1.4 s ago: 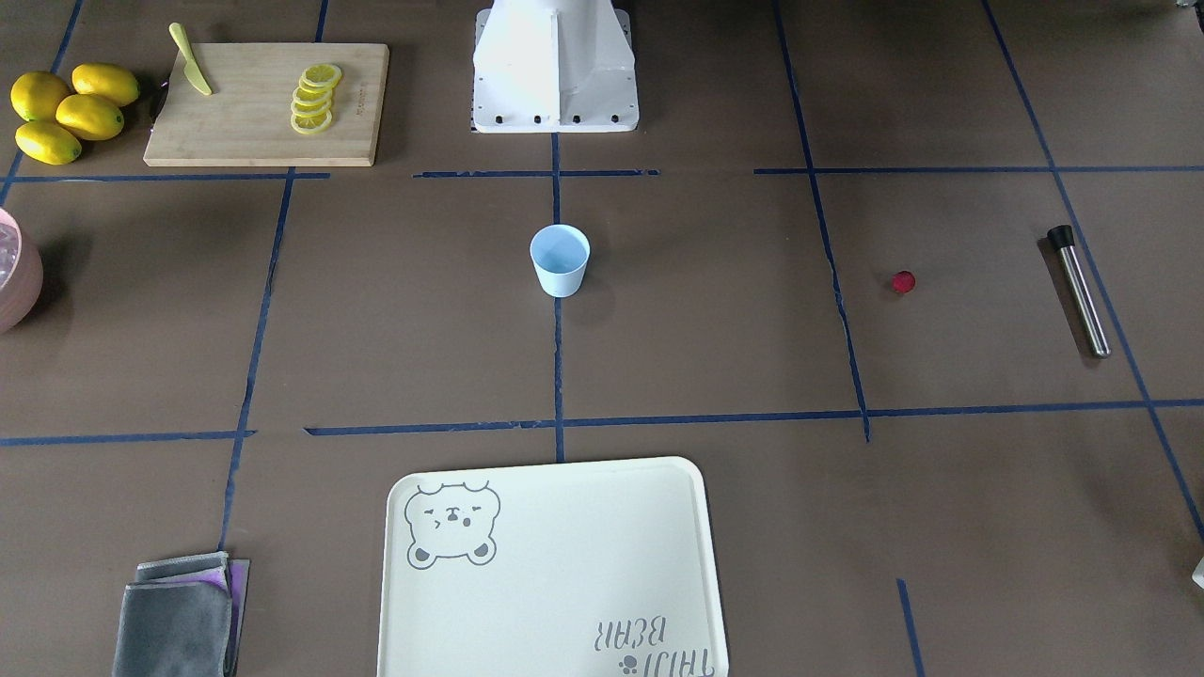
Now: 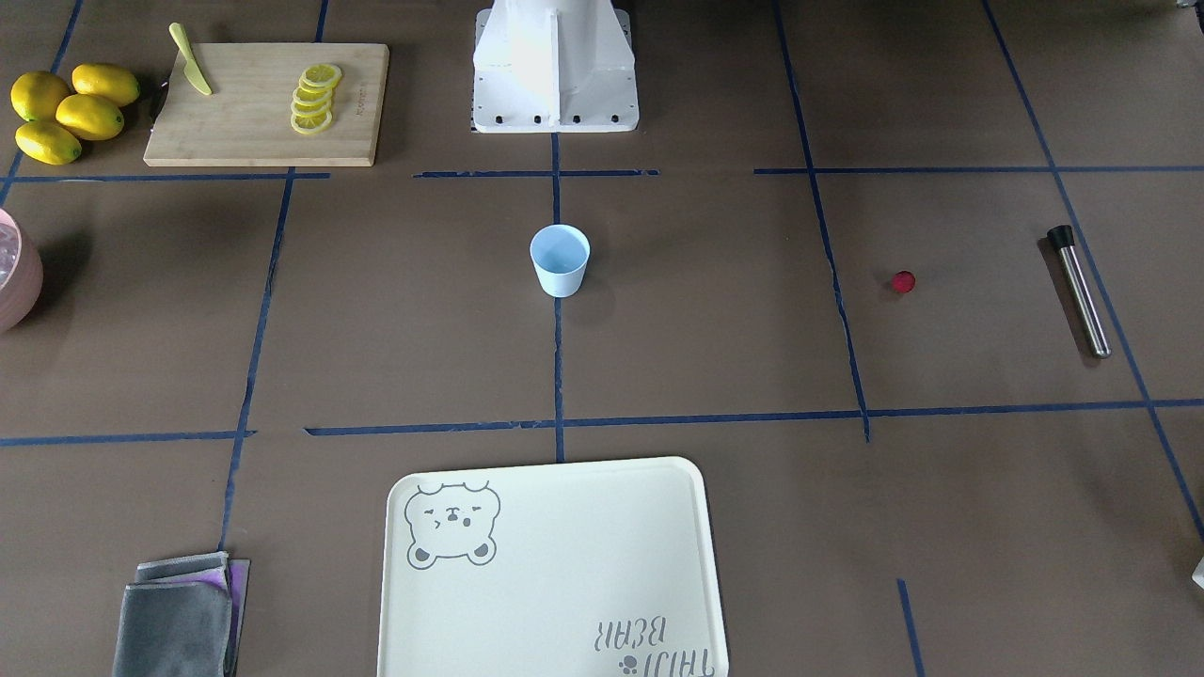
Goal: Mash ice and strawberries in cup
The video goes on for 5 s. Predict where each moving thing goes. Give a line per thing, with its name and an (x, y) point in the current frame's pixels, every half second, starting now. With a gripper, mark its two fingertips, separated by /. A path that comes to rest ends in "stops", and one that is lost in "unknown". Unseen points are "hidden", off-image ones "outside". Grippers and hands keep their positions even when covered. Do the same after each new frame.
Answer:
robot's right gripper: outside outside outside outside outside outside outside outside (94, 233)/(81, 227) (377, 233)/(363, 228) (552, 244)/(536, 238)

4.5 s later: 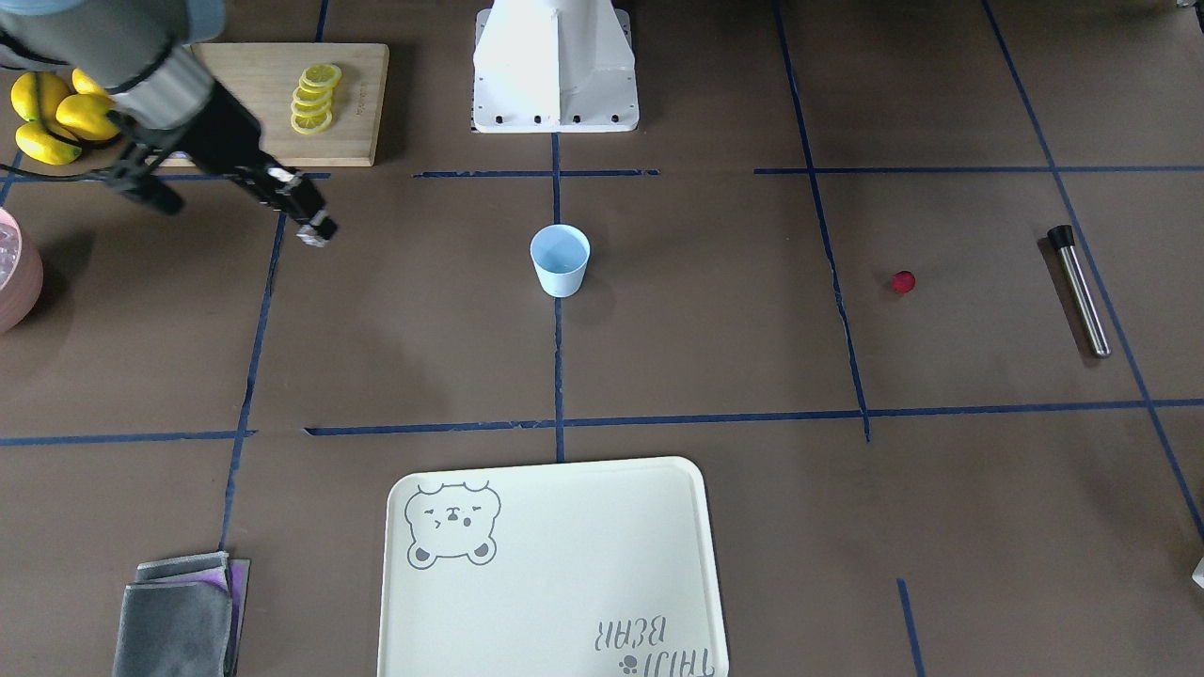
robot's right gripper: (360, 233)/(346, 228) (546, 244)/(530, 238) (574, 246)/(558, 240) (579, 244)/(549, 232) (511, 230)/(465, 214) (306, 241)/(244, 229) (73, 240)/outside outside outside outside outside

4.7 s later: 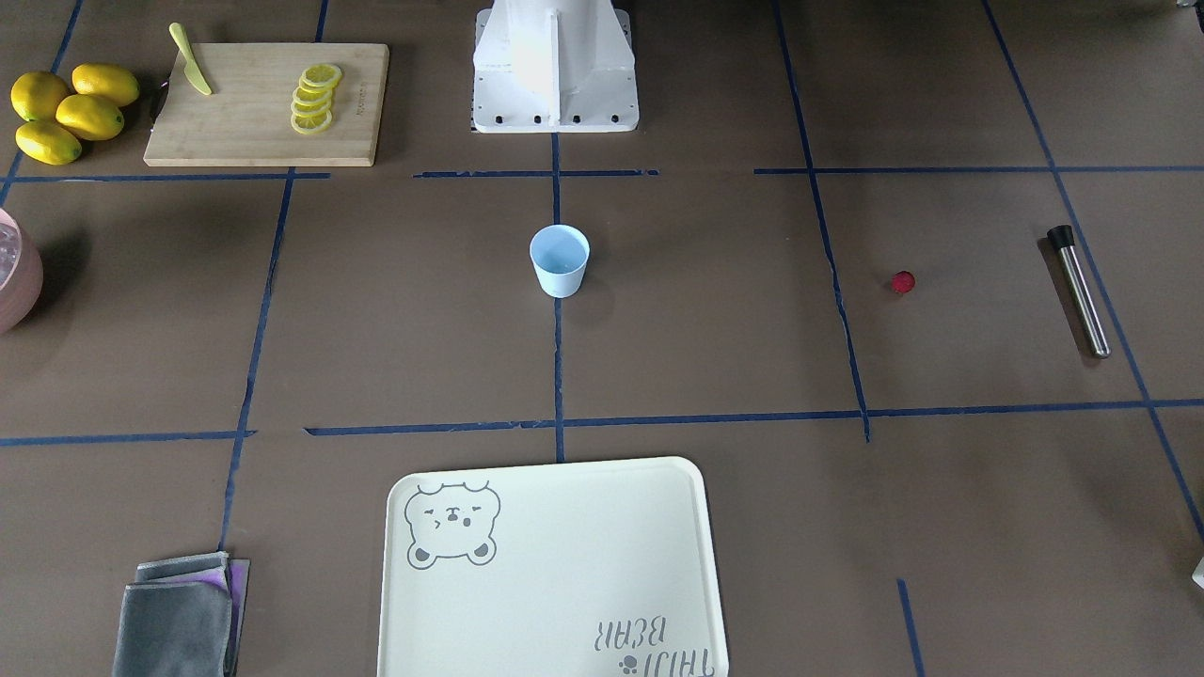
clear ice cube: hidden hidden hidden hidden hidden hidden hidden hidden hidden (240, 239) (451, 223)
robot's right gripper: outside outside outside outside outside outside outside outside (26, 258)/(6, 262) (264, 235)/(247, 237) (487, 217)/(471, 217)

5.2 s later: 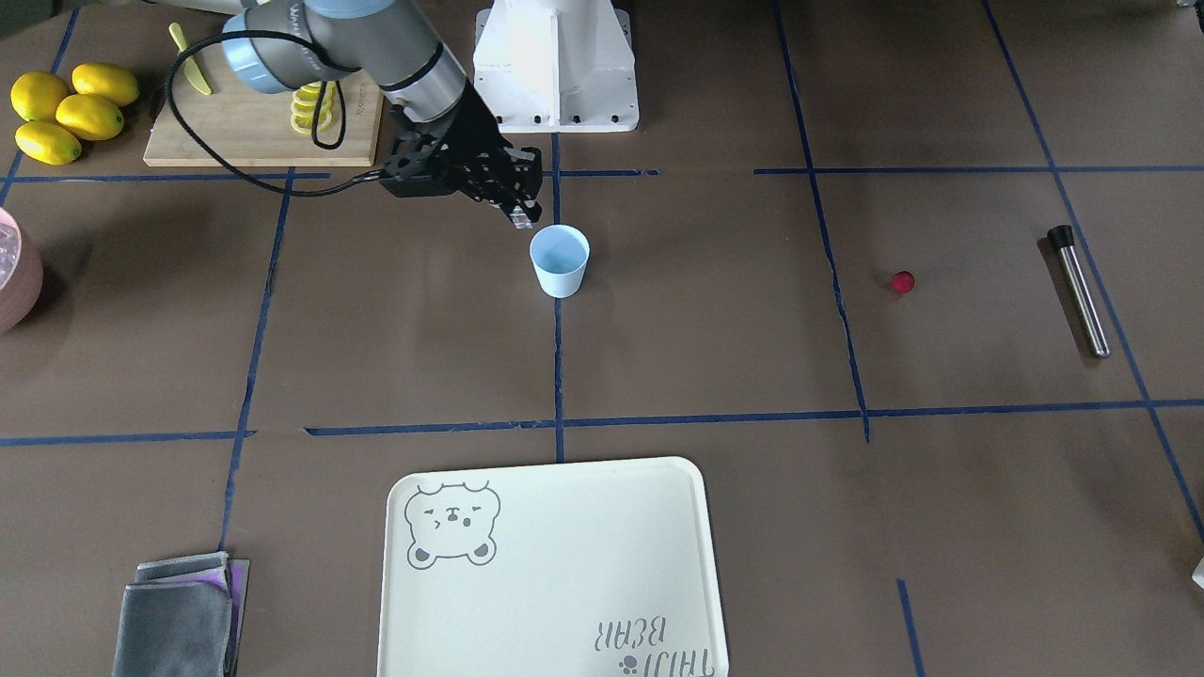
robot's right gripper: (530, 218)/(513, 218) (561, 229)/(545, 229) (572, 233)/(530, 231) (523, 230)/(466, 229) (295, 236)/(233, 238) (41, 250)/outside outside outside outside outside outside

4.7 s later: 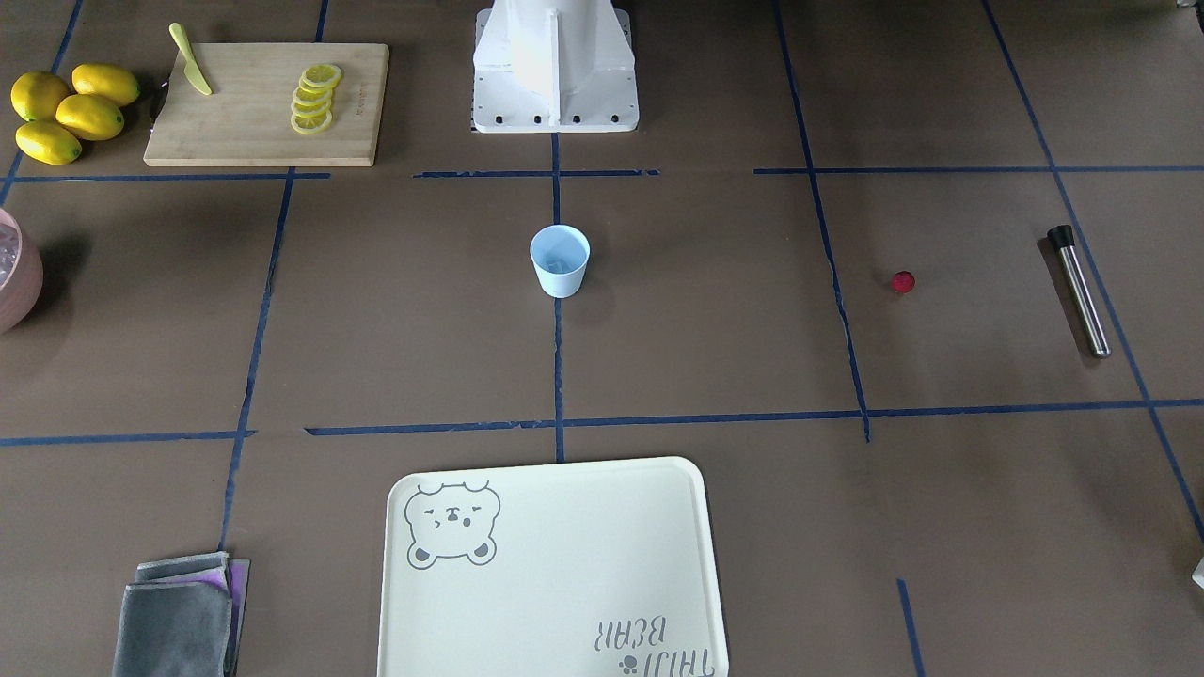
clear ice cube: hidden hidden hidden hidden (386, 224) (416, 230) (472, 243) (528, 255) (558, 261) stops
robot's left gripper: outside outside outside outside outside outside outside outside outside outside/(1161, 198) (1045, 252)/(988, 241)
robot's right gripper: outside outside outside outside (233, 228)/(218, 228) (535, 230)/(519, 228) (586, 244)/(570, 241) (571, 250)/(555, 247) (579, 248)/(540, 241) (469, 243)/(409, 231) (259, 265)/(193, 257)

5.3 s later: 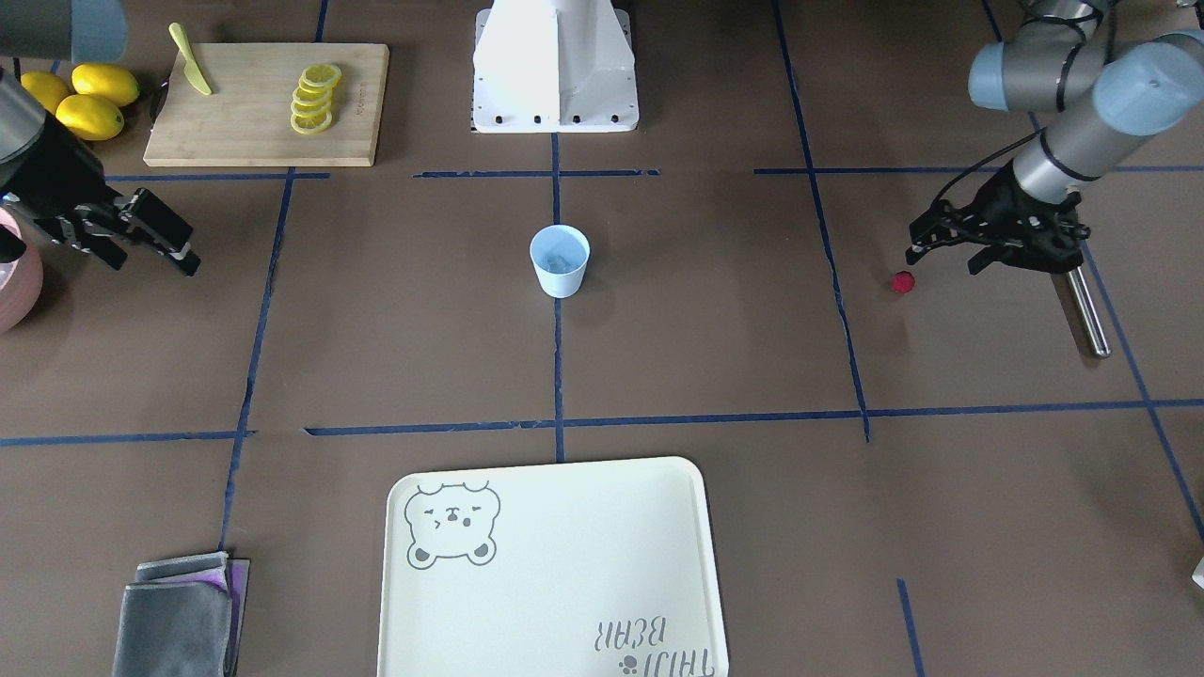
red strawberry: (903, 282) (903, 282) (903, 282) (903, 282) (908, 282) (845, 266) (767, 247) (582, 208) (564, 211) (559, 229) (561, 250)
robot's left gripper: (954, 274)/(896, 266) (936, 279)/(878, 278) (934, 284)/(879, 284) (926, 287)/(883, 287) (921, 288)/(888, 288) (894, 282)/(875, 281) (741, 251)/(722, 247) (572, 214)/(551, 210) (561, 219)/(540, 215) (567, 232)/(543, 227) (589, 239)/(535, 229)
robot's right gripper: (178, 270)/(109, 264) (157, 275)/(86, 269) (154, 279)/(84, 273) (153, 280)/(83, 273) (155, 281)/(84, 274) (157, 281)/(86, 275) (156, 280)/(86, 274) (149, 278)/(79, 271) stops

